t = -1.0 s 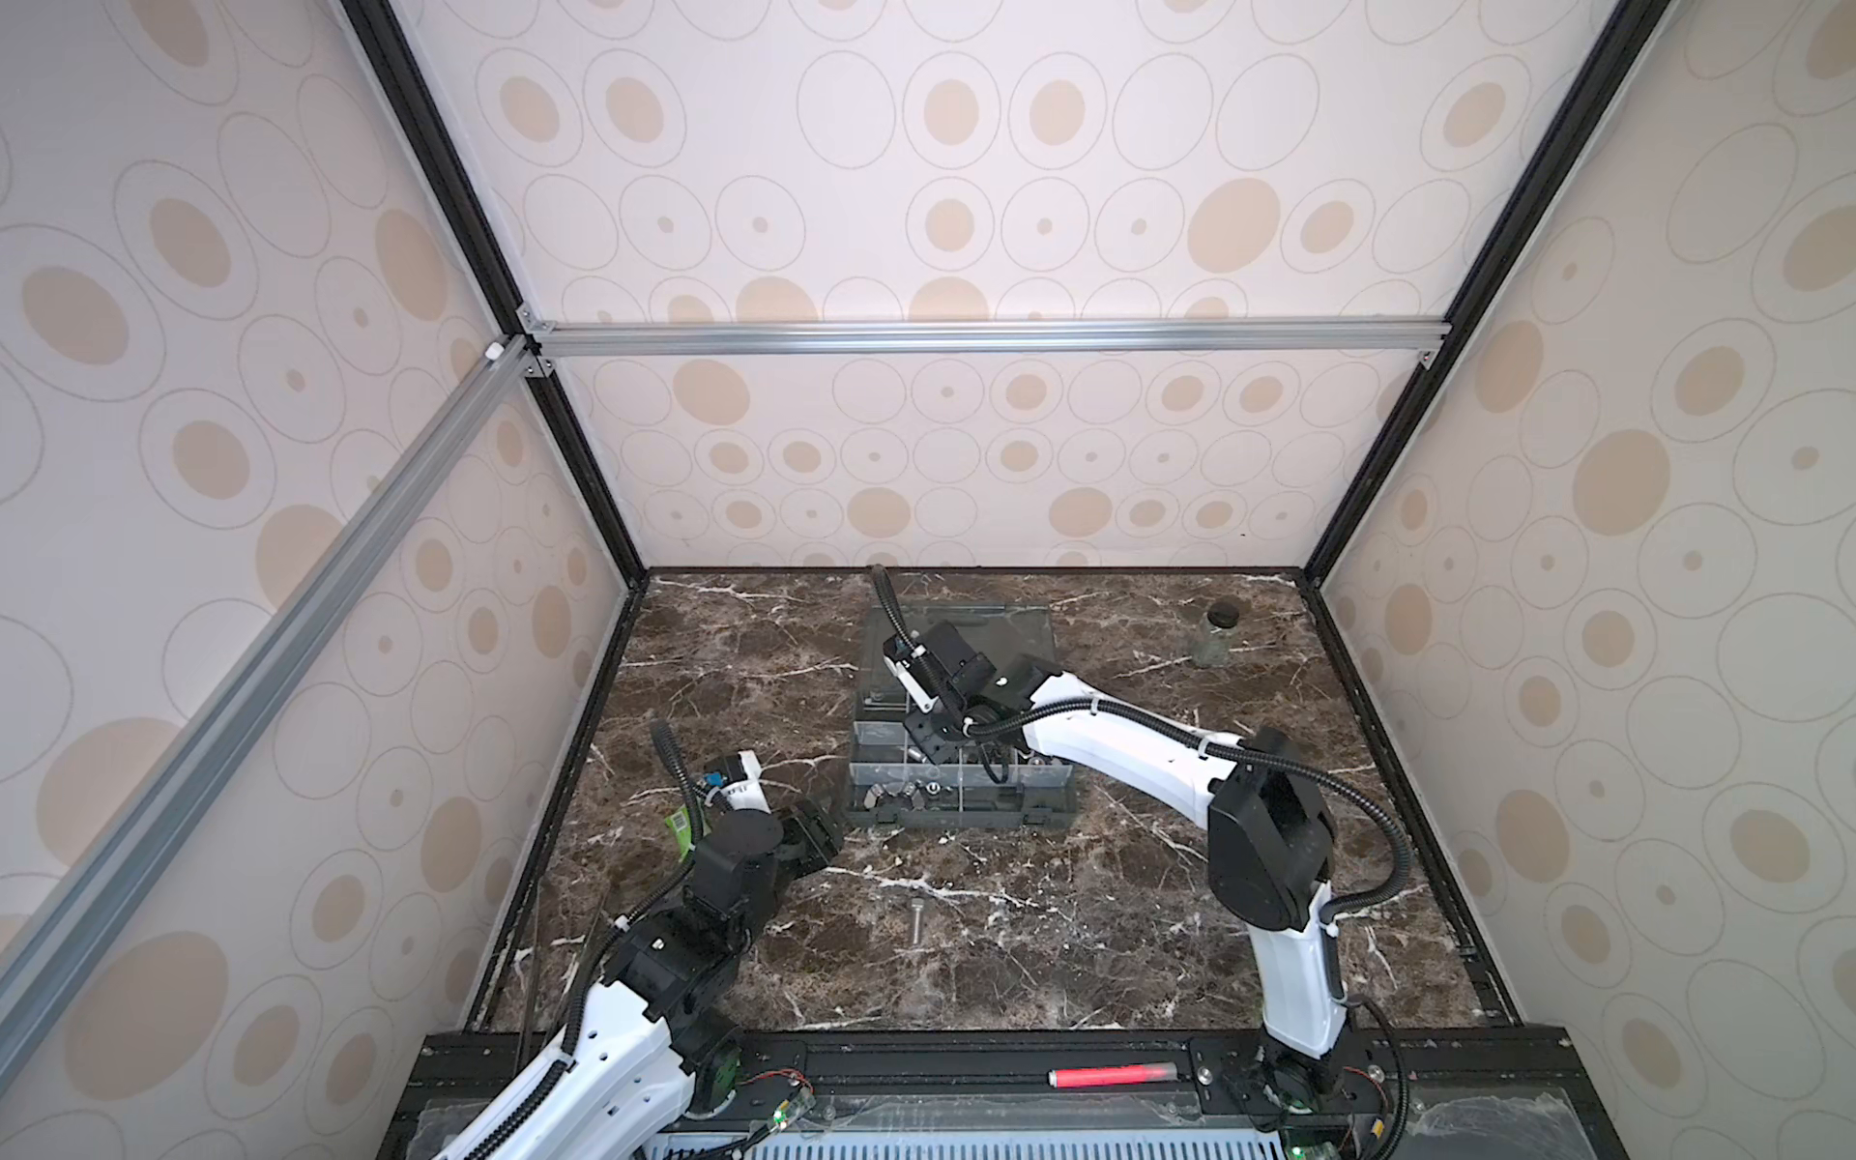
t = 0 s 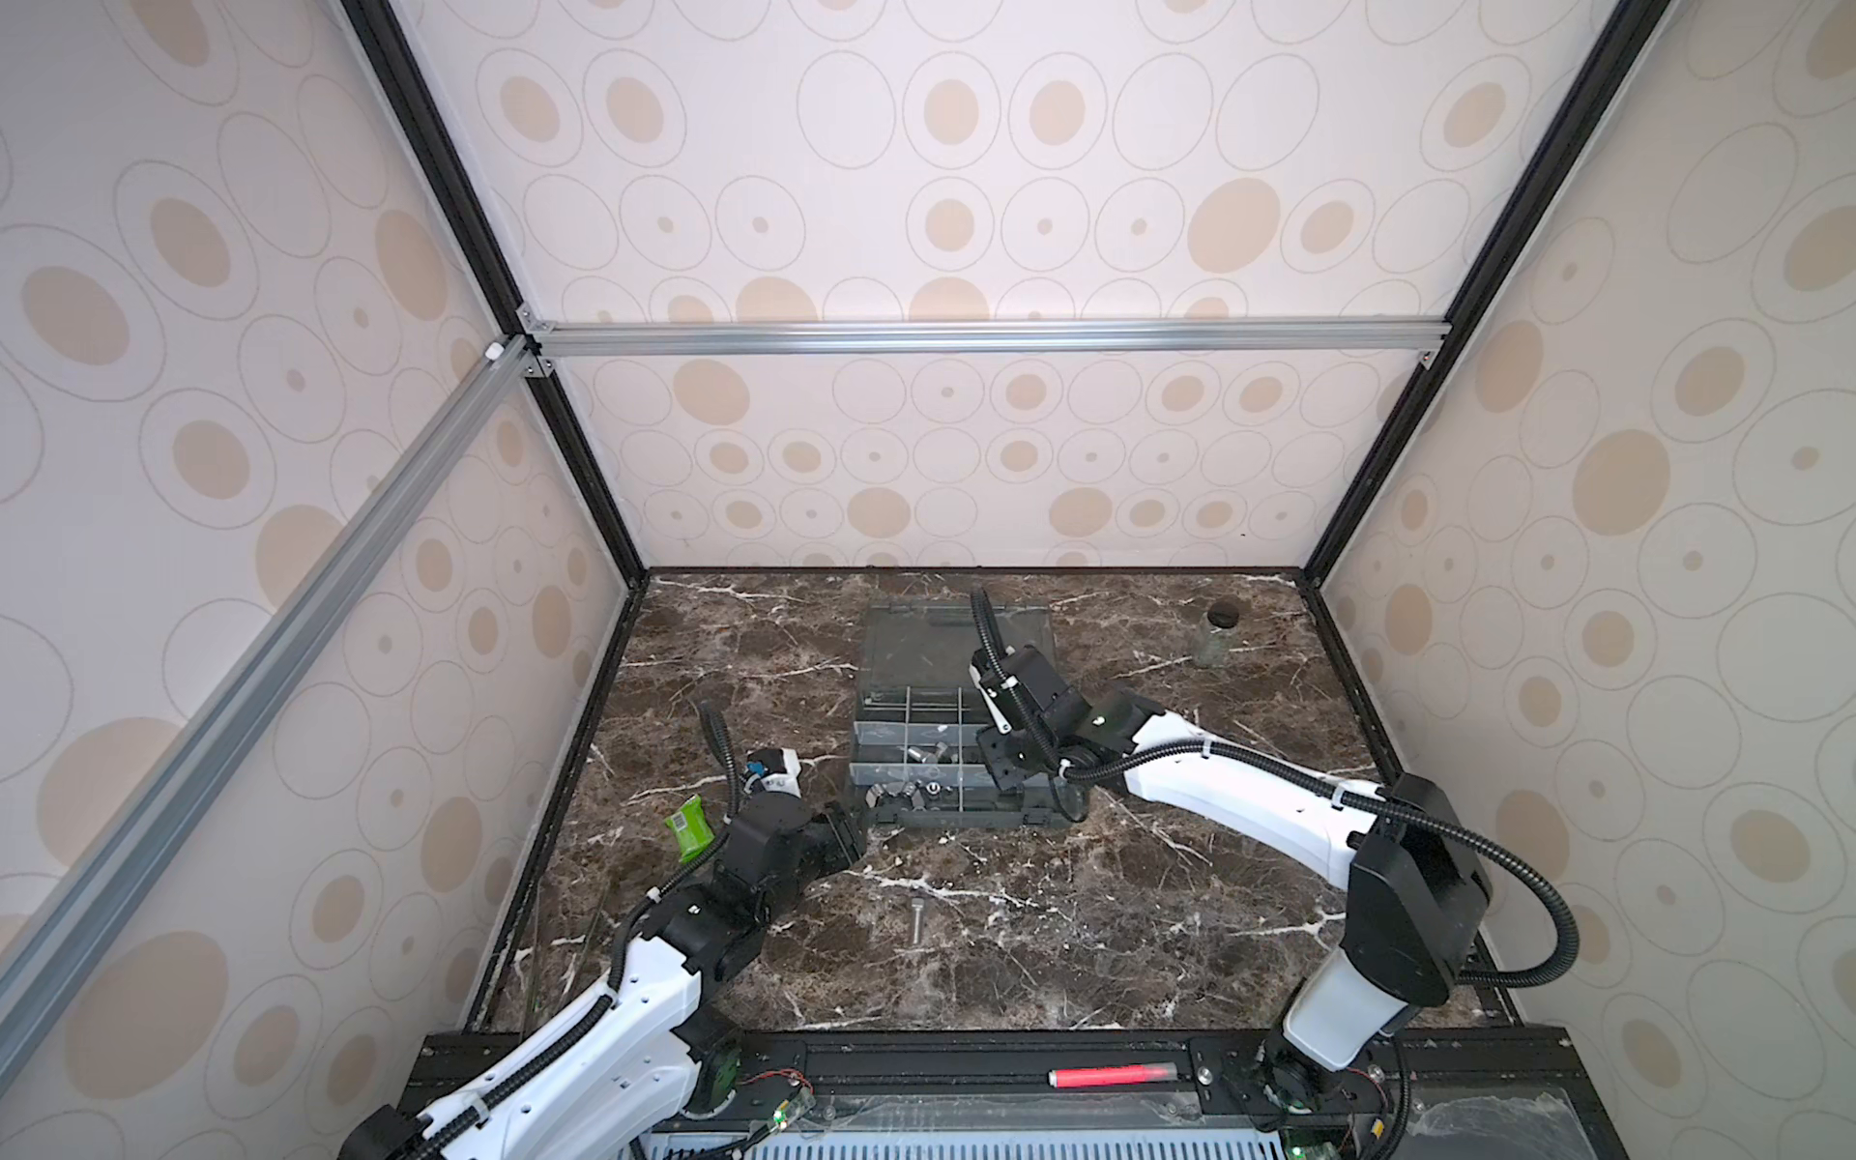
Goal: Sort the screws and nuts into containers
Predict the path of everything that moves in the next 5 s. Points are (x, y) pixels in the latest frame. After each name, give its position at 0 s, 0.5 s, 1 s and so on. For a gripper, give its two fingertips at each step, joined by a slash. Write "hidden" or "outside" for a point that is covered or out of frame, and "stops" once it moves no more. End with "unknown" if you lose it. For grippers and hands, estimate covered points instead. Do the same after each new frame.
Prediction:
left gripper: (855, 815)/(867, 838) (866, 826)/(875, 849) (916, 867)/(914, 893) (936, 905)/(927, 929) (954, 913)/(948, 933) (990, 906)/(984, 920) (996, 845)/(991, 859) (981, 762)/(984, 775) (974, 708)/(983, 719) (954, 714)/(967, 724) (902, 718)/(925, 727)
right gripper: (995, 777)/(1006, 768) (1030, 796)/(1042, 788) (1043, 803)/(1055, 794) (1049, 806)/(1061, 797) (1056, 809)/(1068, 801) (1062, 812)/(1074, 803) (1068, 812)/(1080, 804) (1078, 814)/(1090, 805) (1085, 817)/(1096, 809) (1089, 820)/(1101, 811) (1107, 821)/(1121, 812)

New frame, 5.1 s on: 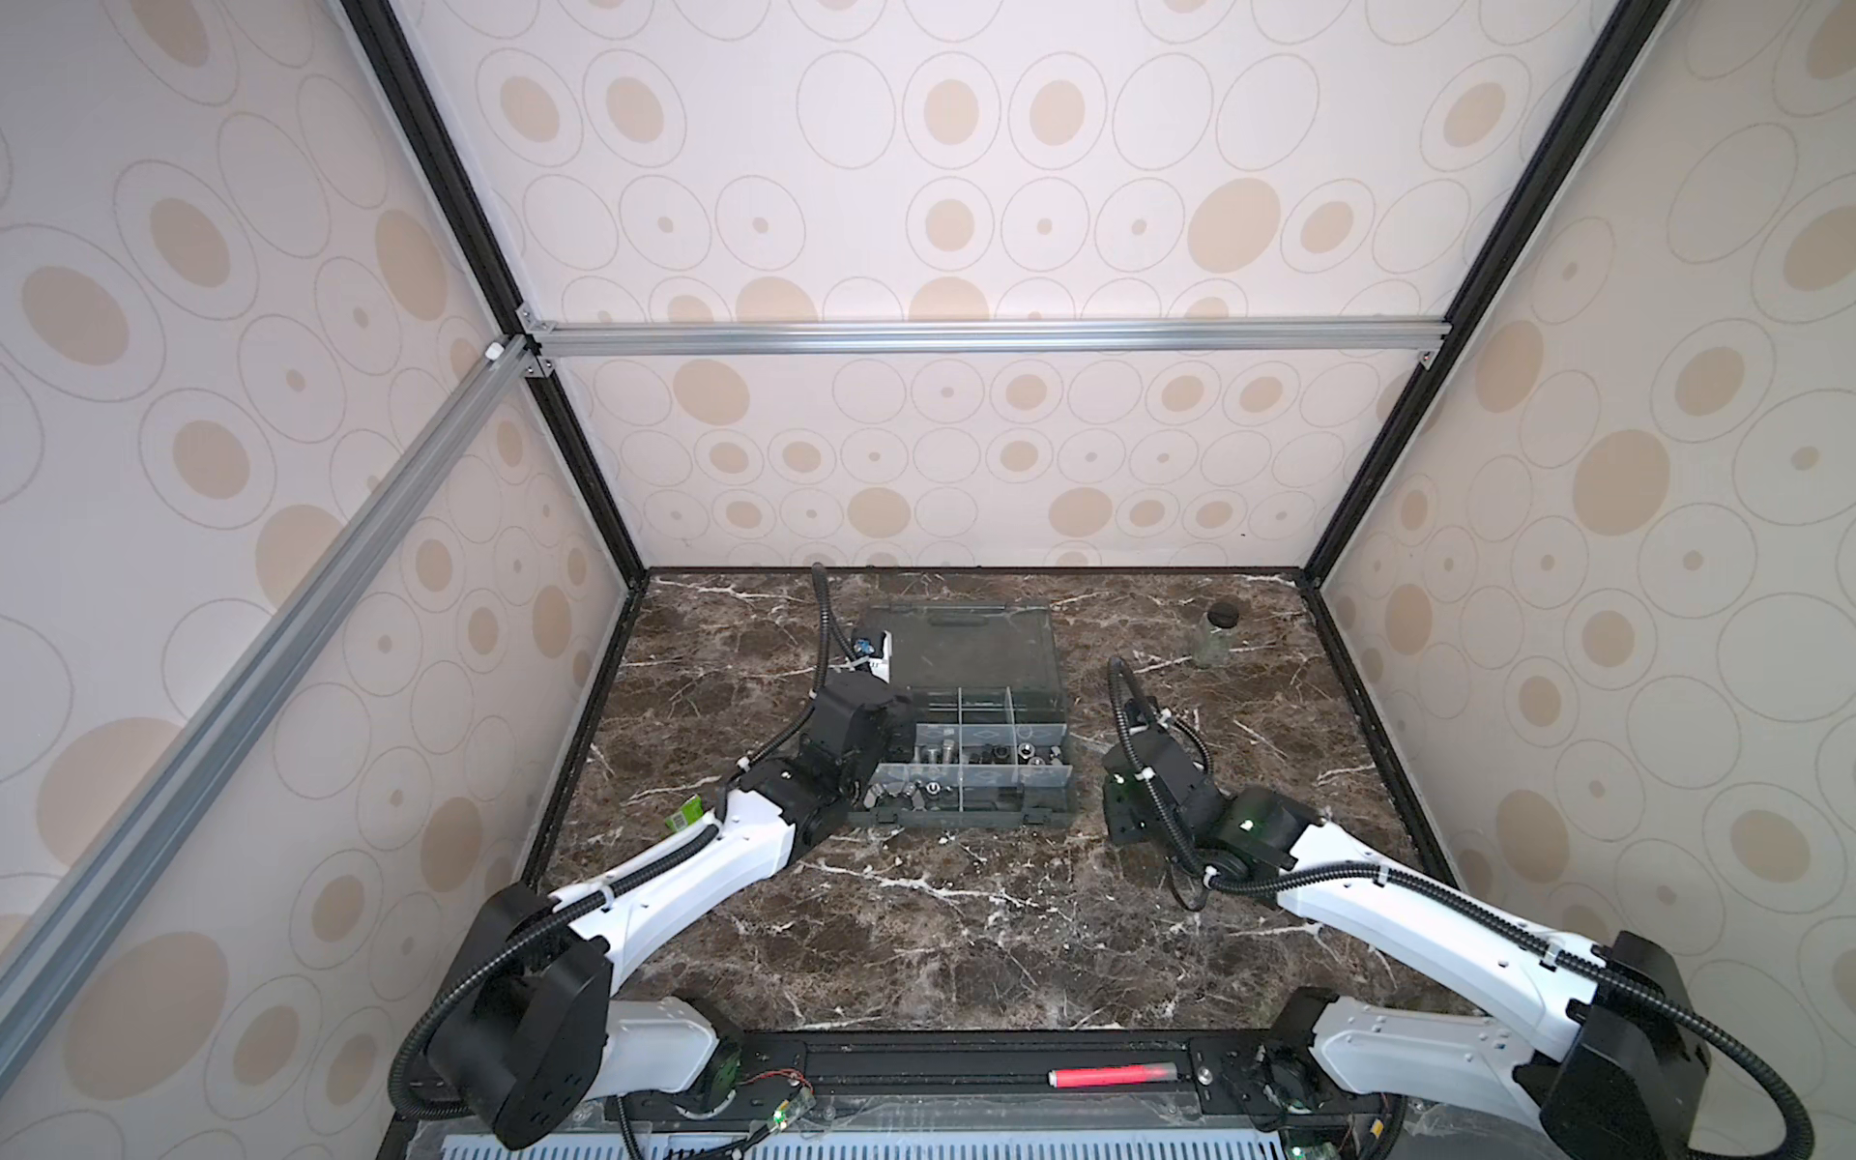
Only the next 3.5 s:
left gripper: (885, 719)/(911, 728) (786, 725)/(824, 734) (705, 760)/(757, 757) (676, 758)/(749, 757) (664, 759)/(747, 753) (688, 749)/(772, 743) stops
right gripper: (1114, 821)/(1128, 812) (1177, 797)/(1198, 789) (1180, 760)/(1224, 754) (1197, 747)/(1255, 742) (1201, 734)/(1270, 732) stops

